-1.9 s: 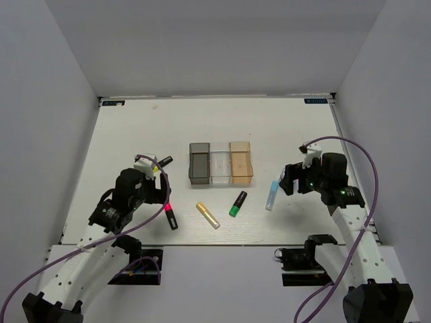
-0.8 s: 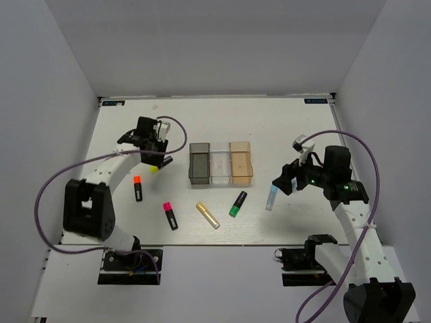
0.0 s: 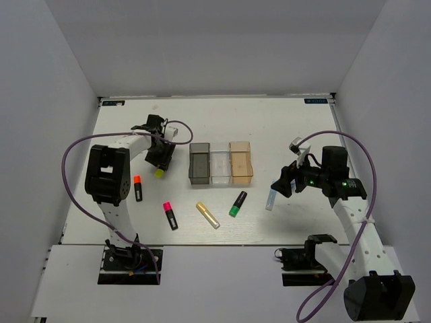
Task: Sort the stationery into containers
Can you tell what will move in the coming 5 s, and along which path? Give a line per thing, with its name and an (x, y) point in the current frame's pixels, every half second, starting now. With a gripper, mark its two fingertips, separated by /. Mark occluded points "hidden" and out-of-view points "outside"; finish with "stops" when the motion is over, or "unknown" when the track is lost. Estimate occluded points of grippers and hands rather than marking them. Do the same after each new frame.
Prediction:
yellow-capped black highlighter: (162, 166) (160, 166) (182, 147) (197, 161) (200, 166) stops
pink-capped black highlighter: (170, 215) (170, 215) (170, 215) (170, 215) (170, 215) (170, 215) (170, 215) (170, 215) (173, 213) (196, 167) (198, 163)
robot's left gripper: (158, 165)/(167, 169) (159, 166)/(164, 167) (180, 144)/(185, 145) (196, 161)/(201, 161) (193, 160)/(205, 161) (191, 166)/(194, 166) (159, 205)/(171, 202) (160, 212)/(171, 208) (167, 208)/(173, 206) (193, 156)/(199, 155) (196, 155)/(202, 155)
robot's right gripper: (271, 185)/(283, 174) (276, 182)/(280, 178) (278, 180)/(278, 180) (278, 180)/(278, 180) (279, 180)/(279, 180) (278, 181)/(280, 179) (272, 188)/(279, 183) (272, 188)/(279, 183) (272, 188)/(280, 182) (273, 190)/(273, 190) (271, 194)/(275, 189)

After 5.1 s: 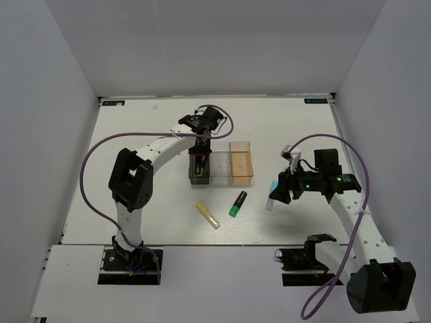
green-capped black highlighter: (238, 204) (238, 204) (238, 204) (238, 204) (238, 204) (239, 205) (238, 207) (209, 171) (194, 151) (198, 159) (199, 166)
robot's left gripper: (196, 154)/(202, 154) (196, 151)/(203, 151) (127, 188)/(147, 179) (123, 205)/(139, 191) (126, 202)/(141, 188) (127, 202)/(142, 189) (128, 201)/(142, 188) (130, 201)/(144, 188) (131, 201)/(145, 188) (132, 200)/(146, 188) (133, 200)/(144, 192)
robot's right gripper: (269, 195)/(276, 187) (267, 206)/(269, 191) (262, 212)/(252, 200) (248, 204)/(237, 196) (244, 205)/(235, 200) (243, 206)/(238, 203) (241, 212)/(237, 208) (207, 175)/(209, 170) (195, 154)/(200, 152) (198, 159)/(203, 158) (193, 162)/(203, 161)

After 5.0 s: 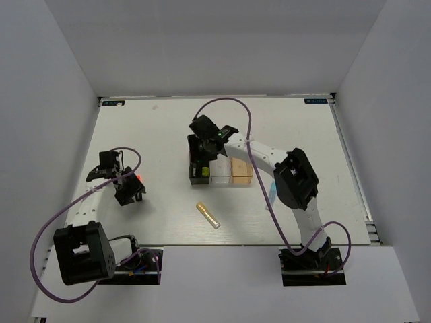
orange-capped black highlighter: (138, 188) (138, 188) (138, 188) (141, 186) (168, 160) (195, 162) (194, 167) hidden (194, 167) stops
robot's left gripper: (134, 200)/(144, 192) (131, 192)/(142, 187) (132, 193)/(143, 190) (136, 192)/(142, 191) (163, 164)/(170, 162) (199, 158)/(204, 158) (196, 158)/(208, 157) (190, 192)/(207, 192) (194, 209)/(210, 207) (198, 214)/(212, 210) (208, 215)/(212, 214)
robot's right gripper: (192, 162)/(203, 160) (203, 177)/(212, 169) (217, 189)/(223, 178) (223, 188)/(229, 177) (231, 184)/(240, 171) (239, 177)/(247, 167) (246, 172)/(249, 168) (260, 176)/(270, 171) (265, 183)/(276, 181) (264, 184)/(275, 183) (263, 180)/(275, 179)

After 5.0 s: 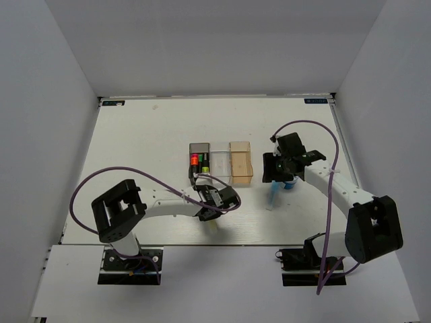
pale yellow translucent stick: (210, 217) (228, 191) (220, 153) (215, 164) stops
robot's left gripper: (208, 215)/(212, 214) (227, 189)/(232, 189) (217, 154)/(222, 153) (216, 156)/(229, 155) (216, 177)/(230, 182) (203, 199)/(208, 201) (170, 197)/(184, 200) (157, 203)/(171, 204) (159, 204)/(173, 204) stops
robot's right gripper: (263, 180)/(275, 179) (265, 178)/(266, 178) (260, 180)/(273, 174) (261, 183)/(270, 179) (276, 176)/(295, 165) (271, 194)/(277, 184) (275, 198)/(268, 184) (283, 206)/(275, 196) (276, 202)/(269, 191) (271, 200)/(263, 189) (272, 202)/(269, 198)

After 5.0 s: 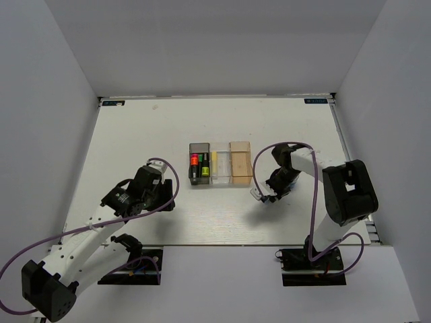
light blue translucent stick: (271, 194) (264, 196) (237, 160) (220, 152) (223, 158) (225, 166) stops
round blue and white jar: (288, 178) (288, 178) (288, 178) (288, 178) (288, 178) (288, 178) (288, 178) (288, 178) (288, 178) (288, 178) (282, 168)
robot's right gripper: (272, 202)/(269, 198) (269, 208)/(266, 204) (233, 163)/(234, 160) (216, 149)/(219, 148) (221, 158)/(225, 157) (217, 157)/(224, 156) (255, 150)/(274, 141) (281, 169)/(302, 164) (281, 175)/(298, 174) (282, 179)/(297, 178) (276, 169)/(290, 165)

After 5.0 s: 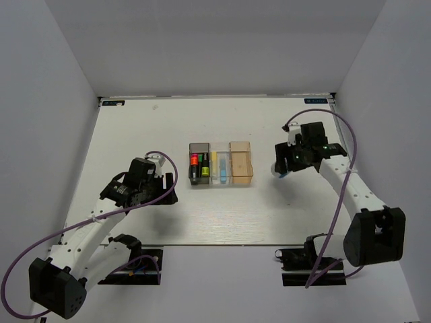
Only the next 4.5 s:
round blue and white jar: (282, 168) (251, 149) (241, 148) (244, 155) (241, 157) (241, 158) (242, 159) (241, 161) (240, 166) (240, 166)
robot's right gripper: (276, 169)/(290, 165) (245, 144)/(255, 141) (237, 149)/(248, 143) (239, 159)/(249, 151) (237, 162)/(247, 152) (237, 162)/(247, 153) (239, 164)/(248, 154) (238, 164)/(248, 154) (237, 165)/(248, 153) (246, 158)/(263, 145)

